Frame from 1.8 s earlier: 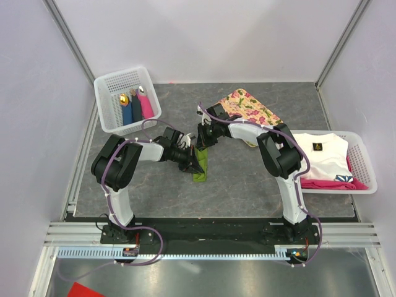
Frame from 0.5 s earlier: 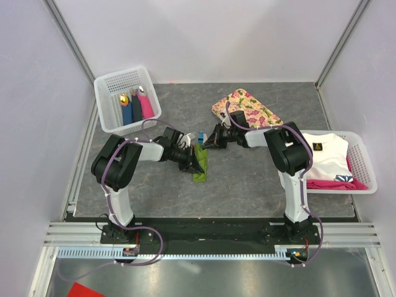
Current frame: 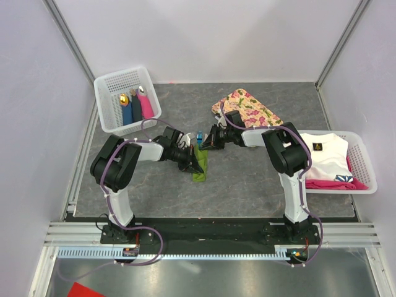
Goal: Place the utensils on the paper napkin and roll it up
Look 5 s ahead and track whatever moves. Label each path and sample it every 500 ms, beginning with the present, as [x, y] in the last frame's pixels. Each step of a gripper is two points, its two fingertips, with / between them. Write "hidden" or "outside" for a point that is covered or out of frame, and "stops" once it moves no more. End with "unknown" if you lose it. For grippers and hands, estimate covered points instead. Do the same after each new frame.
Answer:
green paper napkin: [200, 164] [200, 163] [203, 163] [206, 163] [207, 164] stops
robot's left gripper: [203, 172]/[203, 172] [204, 170]/[204, 170] [207, 169]/[207, 169] [211, 169]/[211, 169] [213, 170]/[213, 170] [212, 173]/[212, 173] [212, 172]/[212, 172] [211, 172]/[213, 172] [209, 171]/[213, 172] [202, 162]/[205, 161] [209, 166]/[210, 166]
robot's right gripper: [201, 149]/[201, 149] [201, 149]/[201, 149] [201, 149]/[201, 149] [201, 149]/[201, 149] [201, 148]/[201, 148] [205, 149]/[207, 149] [209, 145]/[213, 146] [210, 155]/[215, 156] [212, 159]/[212, 159] stops

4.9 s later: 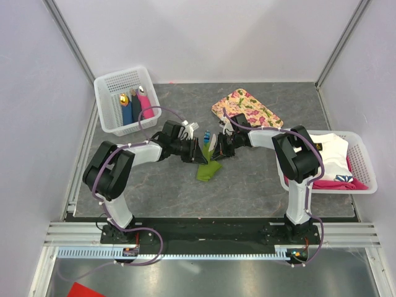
green paper napkin: [209, 165] [209, 165] [209, 165] [210, 165] [209, 165] [208, 164] [205, 161] [205, 161] [207, 160] [205, 147] [200, 150]
blue fork: [205, 153] [204, 153] [204, 153] [204, 153] [204, 153] [202, 152] [202, 151] [204, 149] [205, 147] [202, 132] [194, 133]
silver knife: [209, 155] [209, 156] [209, 156] [208, 156] [207, 156] [205, 154] [204, 153] [205, 152] [207, 150] [203, 135] [196, 136]
robot's left gripper: [205, 163]/[207, 163] [208, 176]/[208, 176] [209, 178]/[209, 178] [209, 178]/[209, 178] [209, 178]/[209, 178] [201, 167]/[205, 166] [185, 152]/[190, 151] [181, 149]/[188, 149] [178, 143]/[185, 145] [176, 134]/[182, 140] [176, 130]/[180, 142]
robot's right gripper: [211, 160]/[211, 160] [211, 160]/[211, 160] [211, 155]/[218, 157] [206, 153]/[213, 155] [211, 156]/[211, 156] [209, 154]/[209, 154] [207, 150]/[207, 150] [207, 150]/[207, 150] [207, 146]/[207, 146] [203, 135]/[203, 135] [196, 132]/[196, 132]

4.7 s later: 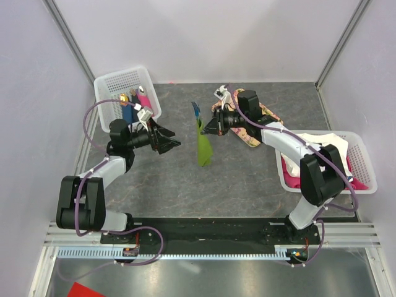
green paper napkin: [204, 145] [198, 153] [196, 161] [195, 165] [193, 165] [192, 163] [191, 162] [191, 159] [190, 158] [189, 155] [187, 150]
blue fork: [200, 130] [191, 136] [185, 145] [182, 150] [181, 150] [180, 151] [178, 152] [176, 148] [175, 146] [174, 143] [173, 138]
silver knife: [201, 132] [193, 138] [188, 146] [185, 151] [184, 151] [183, 151] [182, 152] [180, 147] [180, 145] [179, 143] [177, 137]
robot's left gripper: [175, 134]/[180, 142] [177, 131]/[179, 143] [180, 144]/[181, 160] [186, 148]/[186, 164] [188, 147]/[188, 160] [189, 146]/[189, 159] [188, 153]/[188, 154] [188, 149]/[188, 150] [189, 145]/[188, 146] [189, 146]/[189, 147] [185, 138]/[186, 147]
robot's right gripper: [201, 132]/[201, 132] [193, 136]/[193, 136] [189, 148]/[189, 148] [186, 154]/[186, 154] [185, 152]/[185, 152] [183, 151]/[183, 151] [182, 148]/[182, 148] [186, 147]/[192, 130] [185, 162]/[189, 146] [184, 160]/[184, 160] [181, 155]/[181, 155]

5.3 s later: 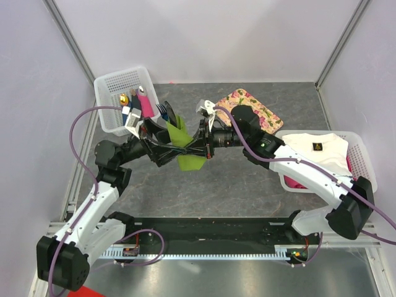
green paper napkin: [186, 145] [186, 146] [186, 147] [185, 146] [184, 145] [182, 142] [180, 139] [181, 139] [182, 137] [181, 136] [178, 135]
blue fork: [174, 134] [174, 133] [173, 133] [172, 133] [171, 131] [170, 128] [168, 126] [168, 125] stops
silver knife: [178, 133] [178, 132] [177, 132] [177, 131] [175, 130] [174, 127] [173, 125] [172, 124] stops
robot's left gripper: [182, 135]/[185, 148] [182, 129]/[185, 140] [185, 127]/[185, 133] [186, 131]/[186, 131] [184, 127]/[184, 127] [183, 125]/[183, 125] [182, 123]/[182, 123] [181, 122]/[181, 122] [181, 119]/[181, 119] stops
robot's right gripper: [181, 151]/[181, 151] [180, 151]/[180, 151] [179, 152]/[179, 152] [179, 152]/[179, 152] [186, 152]/[191, 137] [182, 159]/[185, 143] [178, 160]/[179, 157] [180, 166]/[182, 155] [208, 140]/[216, 129] [191, 147]/[194, 139] [181, 146]/[186, 137]

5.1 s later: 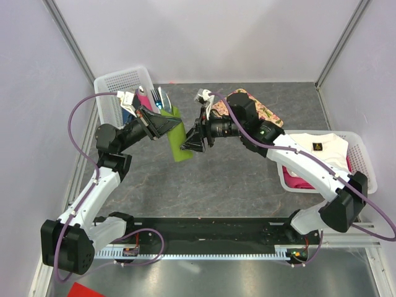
green paper napkin: [178, 135] [177, 135] [176, 136] [175, 136] [175, 134] [173, 130] [170, 124] [151, 99] [138, 94] [139, 96] [141, 97]
blue fork: [167, 123] [167, 123] [167, 123] [167, 124] [167, 121] [166, 117] [163, 111] [144, 86] [133, 84] [133, 86] [136, 88]
silver knife: [171, 121] [171, 122] [171, 123] [170, 123] [171, 120] [170, 116] [167, 110] [147, 86] [135, 84] [136, 87] [139, 89]
robot's left gripper: [180, 118]/[180, 118] [181, 118]/[181, 118] [181, 120]/[181, 120] [177, 123]/[179, 127] [177, 130]/[180, 133] [178, 132]/[178, 132] [173, 120]/[173, 120] [146, 92]/[146, 92] [139, 92]/[139, 92] [140, 94]/[140, 94] [143, 96]/[143, 96]
robot's right gripper: [180, 147]/[185, 137] [175, 148]/[177, 141] [173, 146]/[173, 146] [172, 145]/[172, 145] [172, 144]/[172, 144] [172, 144]/[172, 144] [176, 140]/[182, 129] [187, 131]/[195, 123] [186, 133]/[195, 126] stops

